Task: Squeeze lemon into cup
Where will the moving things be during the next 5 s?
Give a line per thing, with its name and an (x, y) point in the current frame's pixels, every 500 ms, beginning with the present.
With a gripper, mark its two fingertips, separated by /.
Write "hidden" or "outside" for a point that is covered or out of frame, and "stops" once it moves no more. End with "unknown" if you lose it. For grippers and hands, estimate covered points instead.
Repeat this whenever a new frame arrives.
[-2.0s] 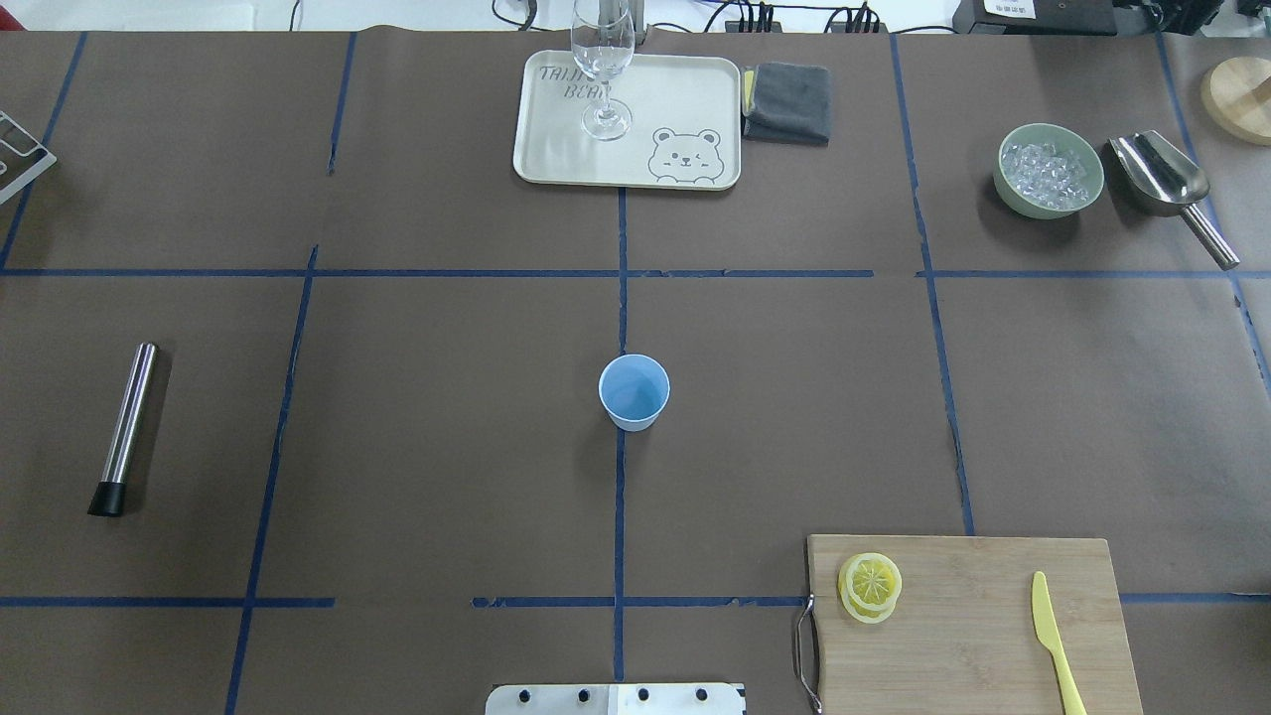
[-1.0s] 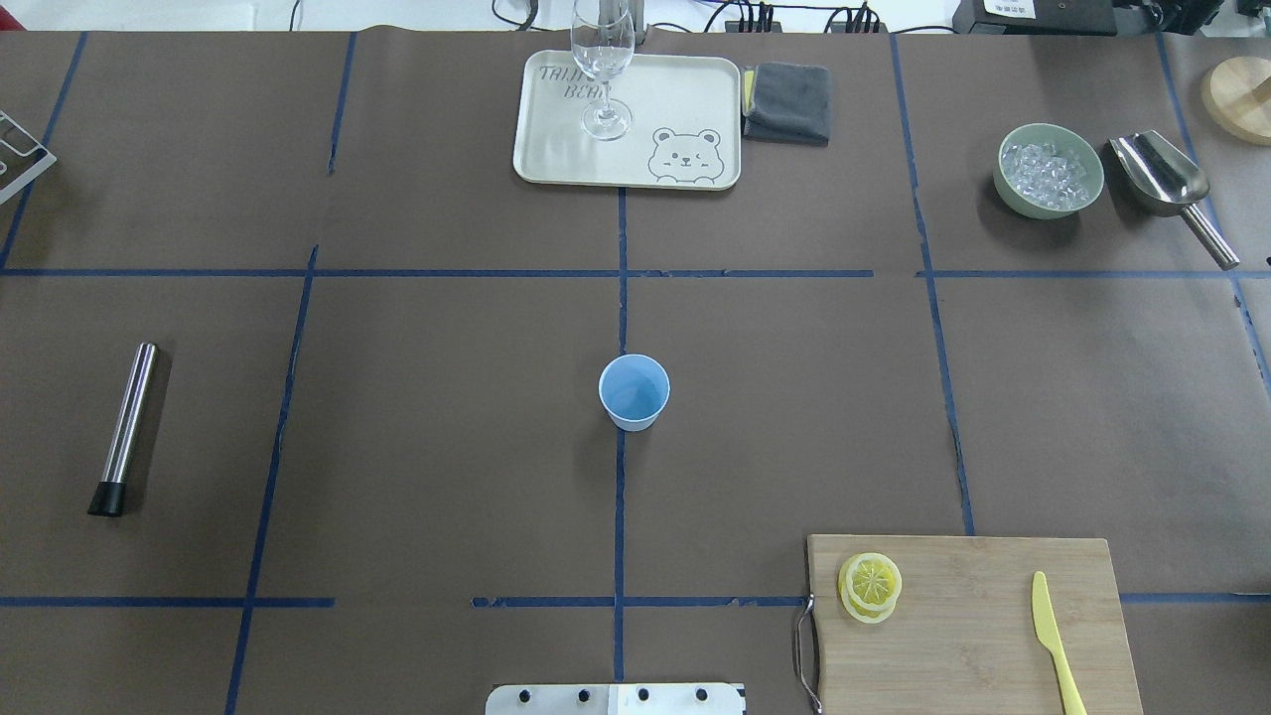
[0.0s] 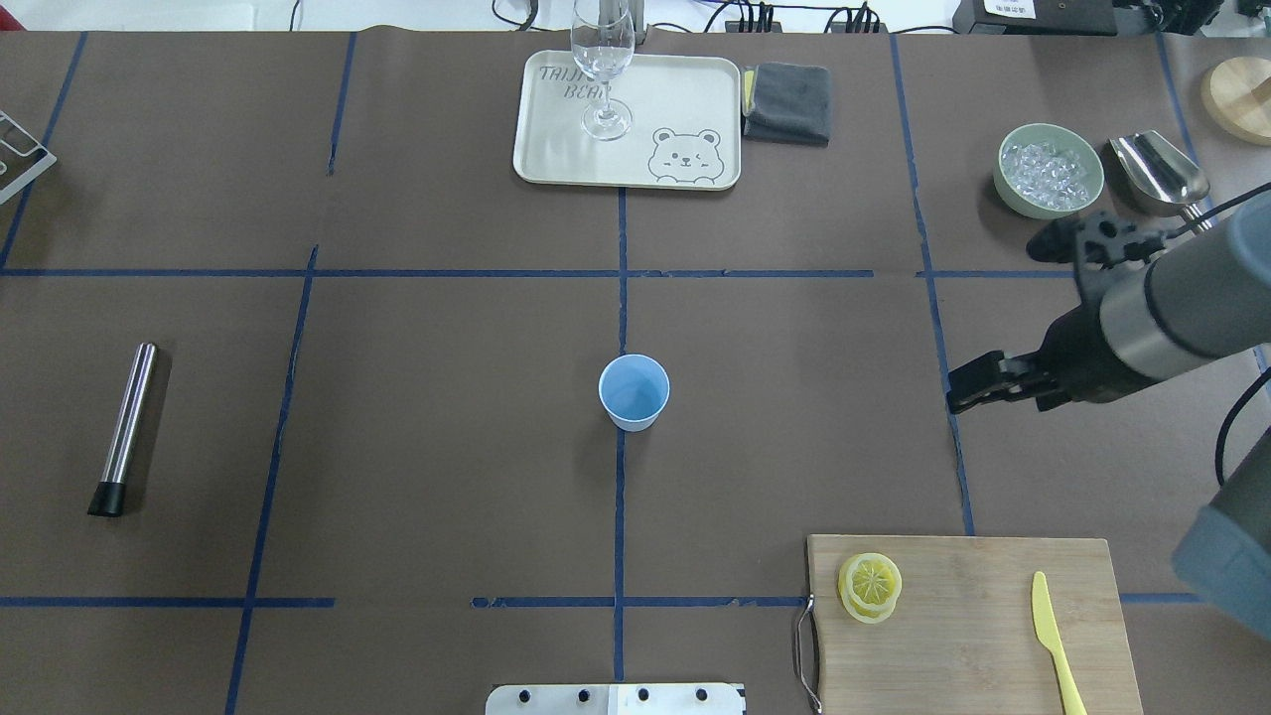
lemon slice: (874, 580) (874, 580) (874, 580) (874, 580) (874, 580) (870, 578) (868, 575) (866, 563) (864, 550) (849, 528) (804, 484)
robot's right gripper: (954, 406)/(1035, 403) (843, 532)/(926, 535) (826, 577)/(908, 576) (827, 587)/(907, 586) (829, 589)/(904, 587) (838, 585)/(891, 584) (839, 582)/(890, 582) (843, 573)/(887, 573) (846, 556)/(884, 557) (841, 537)/(881, 539) (798, 502)/(839, 505)

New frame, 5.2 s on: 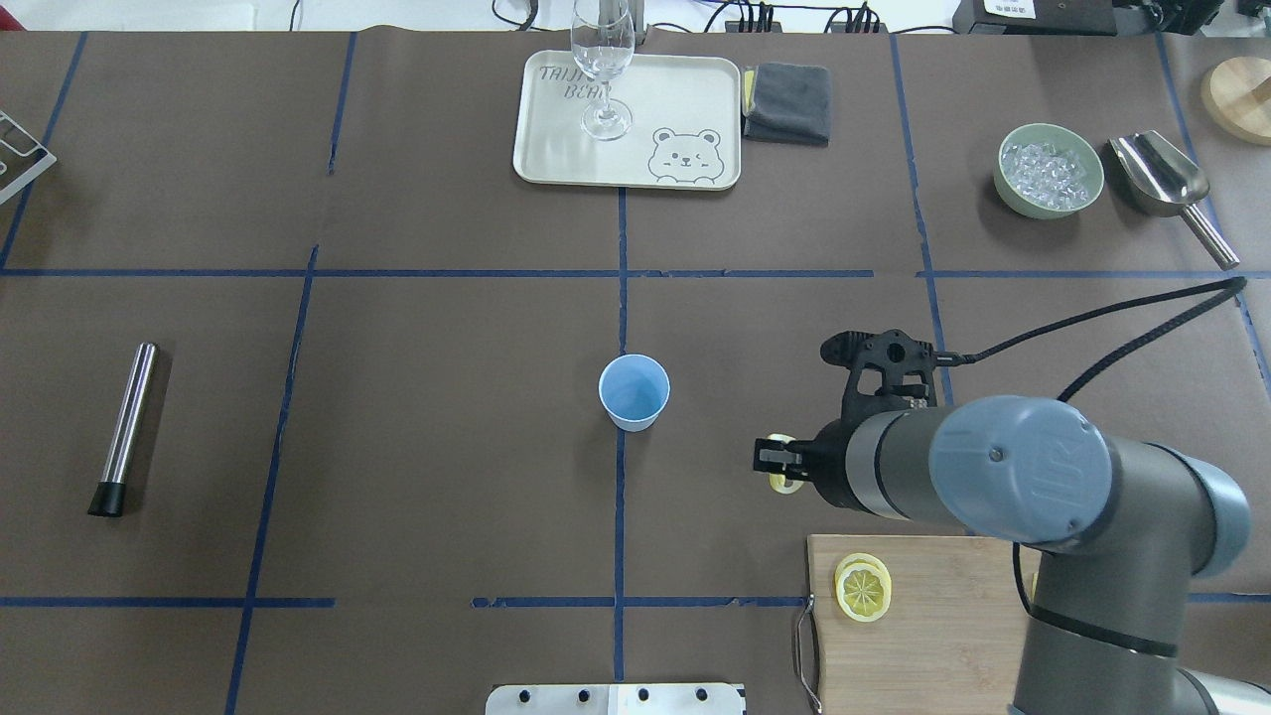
lemon slice: (784, 465) (694, 379) (628, 352) (624, 372) (626, 384) (630, 396) stops
robot's left gripper: outside outside outside outside outside outside outside (1, 307)/(73, 310) (80, 370)/(151, 371) (105, 388)/(169, 391) (124, 395)/(165, 398)
robot's right gripper: (768, 464)/(808, 468) (677, 371)/(717, 381) (611, 347)/(655, 362) (602, 369)/(652, 385) (602, 372)/(658, 390) (610, 370)/(687, 393) (722, 354)/(800, 371) (855, 321)/(933, 328) (893, 317)/(971, 321) stops

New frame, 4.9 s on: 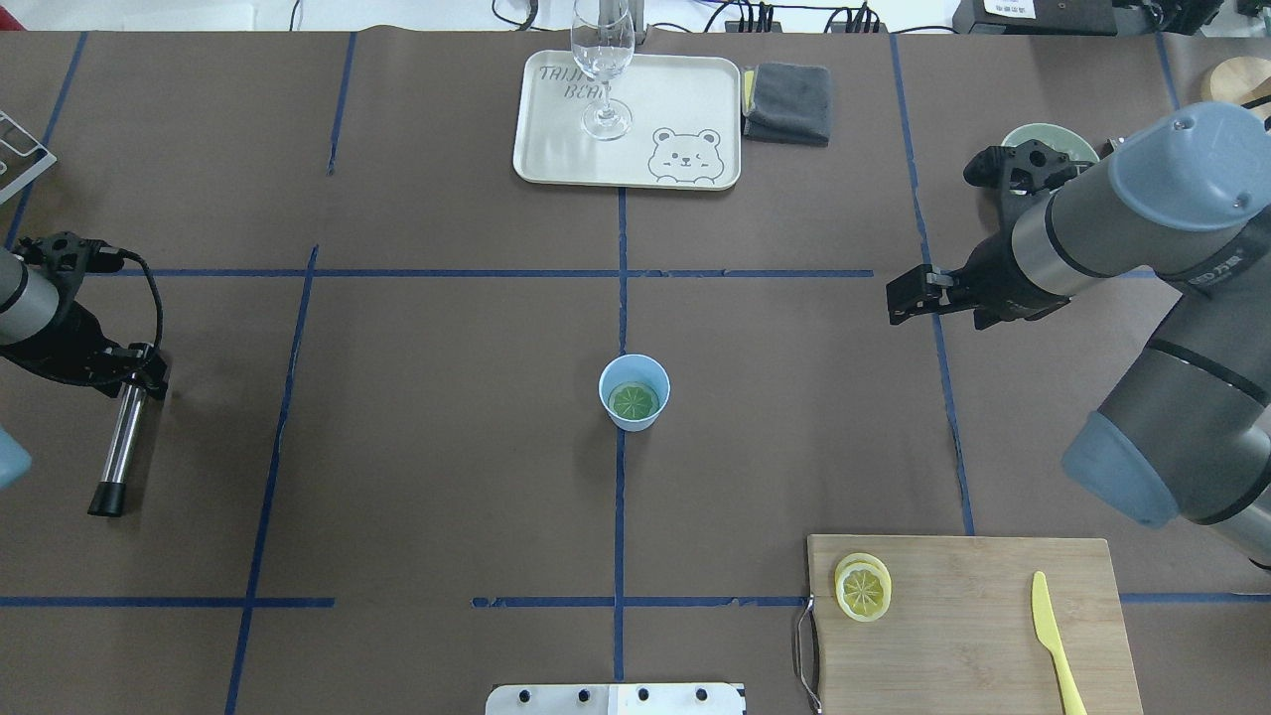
steel muddler with black tip: (123, 429) (126, 417) (170, 380) (297, 319) (424, 259) (544, 229) (606, 251) (626, 287) (635, 317) (638, 334) (639, 337)
robot's left gripper: (120, 394)/(167, 397) (133, 385)/(154, 387) (183, 340)/(204, 344) (317, 283)/(336, 292) (450, 214)/(469, 227) (551, 183)/(575, 198) (606, 215)/(632, 226) (635, 274)/(661, 285) (636, 293)/(661, 304) (632, 299)/(656, 310) (634, 303)/(657, 314)
robot's right gripper: (895, 318)/(972, 322) (894, 318)/(972, 323) (895, 317)/(974, 322) (926, 314)/(1005, 320) (990, 301)/(1069, 304) (1042, 299)/(1121, 298) (1060, 296)/(1139, 293) stops

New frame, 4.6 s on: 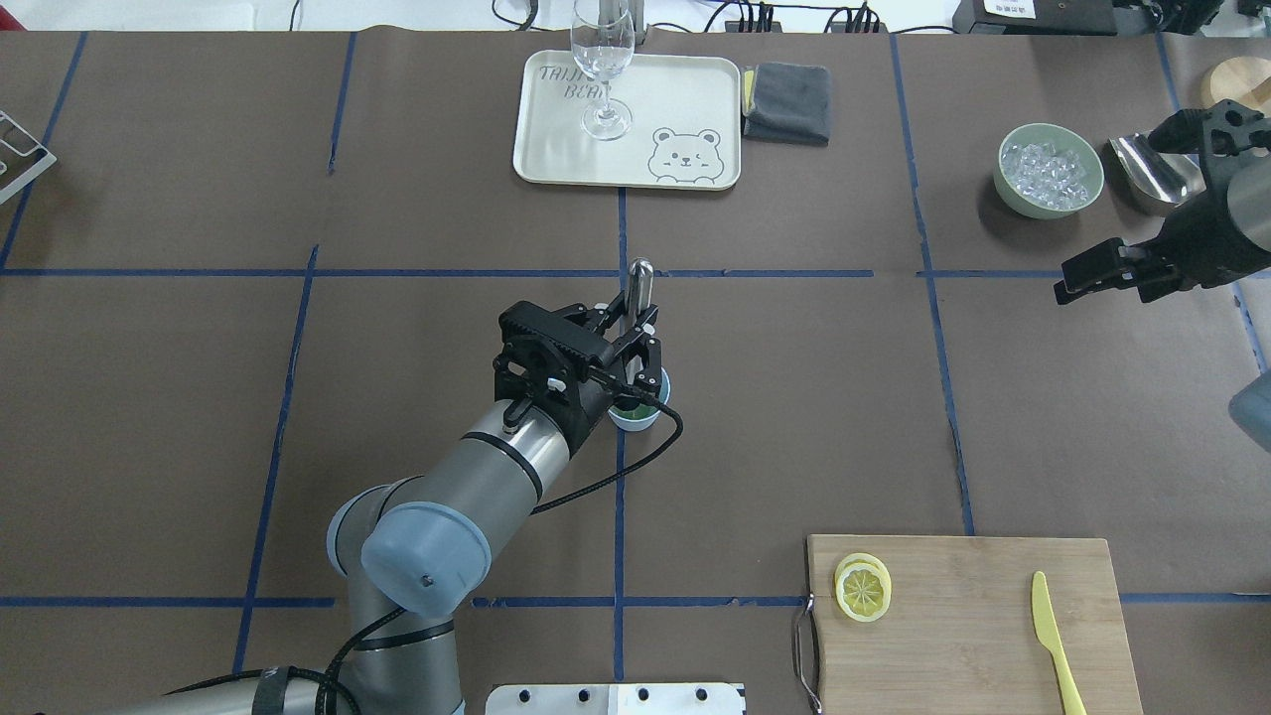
steel muddler with black tip: (638, 336) (640, 338) (644, 326) (636, 269) (583, 221) (461, 223) (295, 248) (189, 334) (135, 378) (106, 403) (98, 412)
robot's left gripper: (632, 300)/(656, 311) (634, 304)/(658, 316) (639, 299)/(663, 310) (637, 232)/(664, 246) (587, 174)/(614, 186) (464, 184)/(487, 197) (295, 209)/(316, 217) (187, 301)/(208, 306) (138, 347)/(161, 351) (114, 367)/(137, 371) (105, 377)/(129, 380)
robot's right gripper: (1060, 297)/(1139, 294) (1060, 297)/(1139, 295) (1060, 297)/(1138, 294) (1059, 297)/(1137, 295) (1056, 296)/(1135, 295) (1054, 295)/(1133, 293) (1051, 294)/(1130, 291) (1028, 293)/(1106, 292) (1004, 298)/(1082, 301) stops

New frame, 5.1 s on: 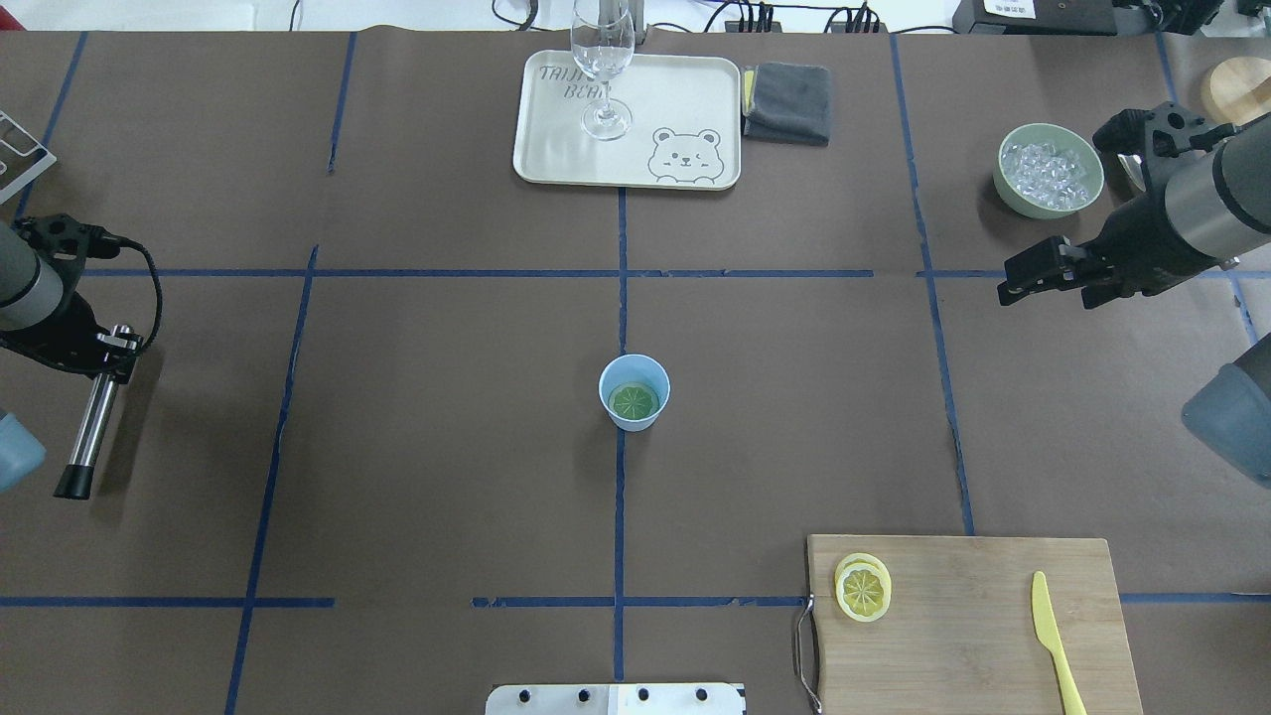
robot's left gripper: (105, 378)/(129, 380) (102, 383)/(126, 385) (101, 386)/(125, 388) (102, 386)/(126, 389) (101, 385)/(127, 388) (88, 343)/(134, 349) outside/(21, 241) outside outside outside outside
robot's right gripper: (1003, 299)/(1081, 301) (1004, 299)/(1082, 302) (1004, 299)/(1082, 302) (1003, 299)/(1081, 302) (1001, 299)/(1079, 301) (974, 296)/(1051, 299) (983, 301)/(1060, 303) (1092, 293)/(1169, 289) (1226, 306)/outside outside outside

